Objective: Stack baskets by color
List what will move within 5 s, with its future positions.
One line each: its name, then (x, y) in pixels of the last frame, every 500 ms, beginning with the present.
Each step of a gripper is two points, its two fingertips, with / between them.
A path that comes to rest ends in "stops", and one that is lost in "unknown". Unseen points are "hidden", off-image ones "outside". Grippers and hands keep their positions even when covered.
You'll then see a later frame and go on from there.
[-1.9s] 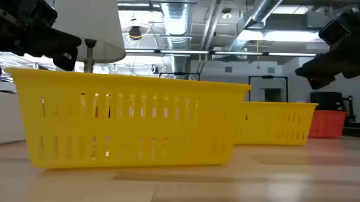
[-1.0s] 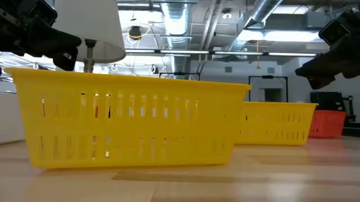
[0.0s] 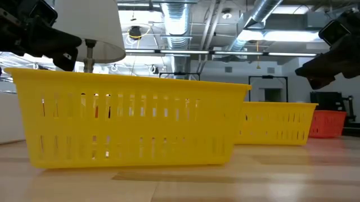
white plastic bin with handles: (11, 116) (11, 116) (11, 116) (11, 116) (11, 116) (11, 116) (11, 116) (18, 99) (30, 72) (41, 46) (86, 25)
robot's left gripper: (81, 43)/(81, 43) (82, 43)/(82, 43) (90, 22)/(89, 21) outside (48, 45)/(57, 37) outside outside outside outside outside (66, 20)/(66, 20)

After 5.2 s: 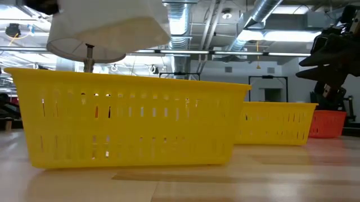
white plastic bin with handles: (112, 19) (143, 38) (154, 63) (157, 70) (159, 73) (158, 75) (157, 79) (157, 92) hidden hidden hidden
robot's left gripper: (98, 30)/(98, 30) (129, 53)/(129, 53) (139, 78)/(139, 78) (138, 84)/(138, 84) (140, 85)/(140, 85) (139, 86)/(139, 86) (139, 86)/(139, 86) (139, 87)/(145, 85) (143, 77)/(148, 75) (182, 42)/(192, 33) (212, 39)/(221, 26)
robot's right gripper: (300, 66)/(298, 77) (300, 66)/(298, 77) (300, 67)/(298, 78) (300, 67)/(298, 78) (300, 67)/(298, 78) (300, 67)/(298, 78) (300, 67)/(298, 78) (300, 67)/(298, 78) (300, 67)/(298, 78) (299, 62)/(297, 74) (282, 22)/(281, 32)

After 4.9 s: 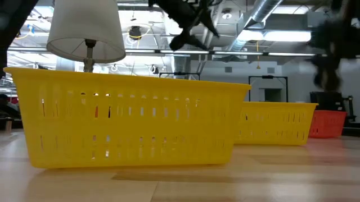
robot's left gripper: (209, 48)/(218, 37) (197, 16)/(205, 3) (165, 3)/outside (157, 2)/outside (157, 4)/outside (154, 7)/(160, 1) (154, 10)/(159, 3) (159, 15)/(164, 6) (167, 41)/(173, 33) (175, 58)/(182, 51) (193, 81)/(201, 75)
robot's right gripper: (291, 43)/(289, 55) (264, 38)/(266, 40) (288, 89)/(290, 89) (298, 99)/(309, 95) (304, 113)/(312, 109) (299, 113)/(300, 113) (257, 101)/(257, 101) (251, 101)/(251, 100) (238, 98)/(238, 98) (227, 79)/(234, 78) (235, 17)/(243, 23)

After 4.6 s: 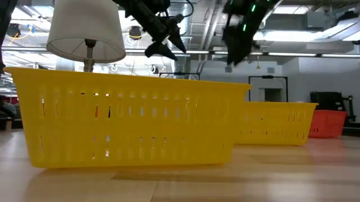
white plastic bin with handles: hidden hidden hidden hidden hidden (218, 50) (175, 17) (158, 39) (157, 65) (154, 76) (152, 85)
robot's left gripper: (177, 60)/(185, 53) (198, 86)/(206, 81) (206, 105)/(215, 103) (209, 109)/(211, 109) (211, 102)/(211, 102) (201, 58)/(201, 58) (153, 9)/(153, 9) (144, 42)/(144, 42) (131, 71)/(131, 71) (134, 72)/(134, 72) (127, 80)/(133, 77)
robot's right gripper: (227, 64)/(234, 64) (236, 11)/(243, 18) (231, 1)/(237, 11) outside/(236, 2) outside/(235, 2) outside outside stops

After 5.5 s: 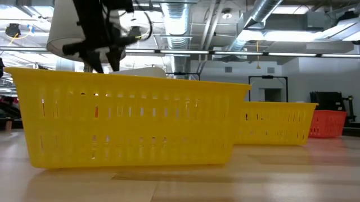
yellow slotted basket: (128, 118) (128, 118) (128, 118) (128, 118) (128, 118) (128, 118) (128, 118) (128, 118) (122, 118) (105, 118) (102, 118)
yellow slotted basket: (263, 123) (263, 123) (263, 123) (263, 123) (263, 123) (263, 123) (263, 123) (262, 123) (255, 123) (241, 123) (240, 123)
yellow slotted basket: hidden hidden hidden hidden hidden (188, 50) (212, 9) (252, 46) (247, 93) (240, 101) (239, 114)
robot's left gripper: (105, 78)/(117, 77) (102, 96)/(114, 95) (109, 114)/(121, 113) (123, 116)/(124, 115) (141, 105)/(141, 105) (176, 50)/(176, 50) (195, 12)/(195, 12) (225, 60)/(225, 60) (217, 88)/(217, 88) (210, 91)/(210, 91) (209, 79)/(212, 73)

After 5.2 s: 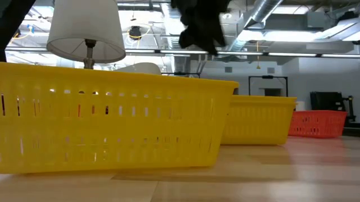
yellow slotted basket: (239, 123) (239, 123) (239, 123) (239, 123) (239, 123) (239, 123) (225, 122) (221, 122) (217, 122) stops
yellow slotted basket: (239, 118) (239, 118) (239, 118) (239, 118) (239, 118) (239, 118) (225, 118) (221, 119) (217, 119) stops
white plastic bin with handles: (149, 91) (149, 91) (149, 93) (153, 99) stops
robot's left gripper: (217, 57)/(223, 49) (250, 39)/(250, 38) (215, 100)/(215, 100) (193, 107)/(193, 107) (242, 39)/(242, 39) (271, 69)/(271, 69) (261, 120)/(261, 120) (261, 74)/(261, 74) outside (116, 86)/(113, 81) (107, 129)/(107, 128)

